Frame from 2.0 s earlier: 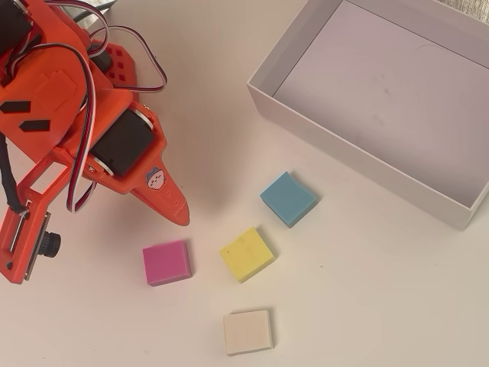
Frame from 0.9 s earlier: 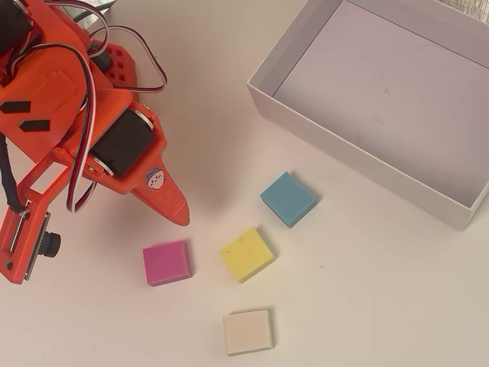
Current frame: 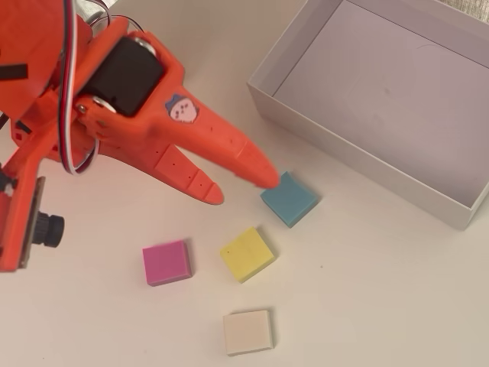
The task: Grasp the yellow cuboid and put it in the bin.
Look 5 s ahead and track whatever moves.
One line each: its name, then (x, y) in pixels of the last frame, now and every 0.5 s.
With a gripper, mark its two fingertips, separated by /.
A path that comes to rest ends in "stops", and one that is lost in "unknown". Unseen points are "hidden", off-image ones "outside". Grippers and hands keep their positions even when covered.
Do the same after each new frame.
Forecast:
yellow cuboid: (247, 255) (247, 255) (247, 255) (247, 255) (247, 255) hidden (247, 255) hidden hidden (319, 293) (398, 1)
gripper: (223, 204)/(271, 199) (314, 162)/(446, 143) (258, 173)/(358, 258) (223, 197)/(306, 284) (228, 209)/(310, 292) (238, 224)/(300, 287) (239, 228)/(300, 291) (243, 234)/(274, 267) (253, 248)/(268, 263) (323, 267)/(346, 277) outside

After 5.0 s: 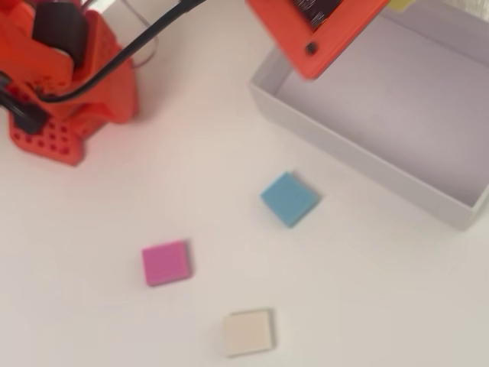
yellow cuboid: (398, 1) hidden (367, 115) stops
gripper: outside (346, 65)/(364, 48) (368, 72)/outside (347, 180)/(410, 65) (176, 258)/(191, 283) (185, 240)/(209, 268) (186, 231)/(186, 231) stops

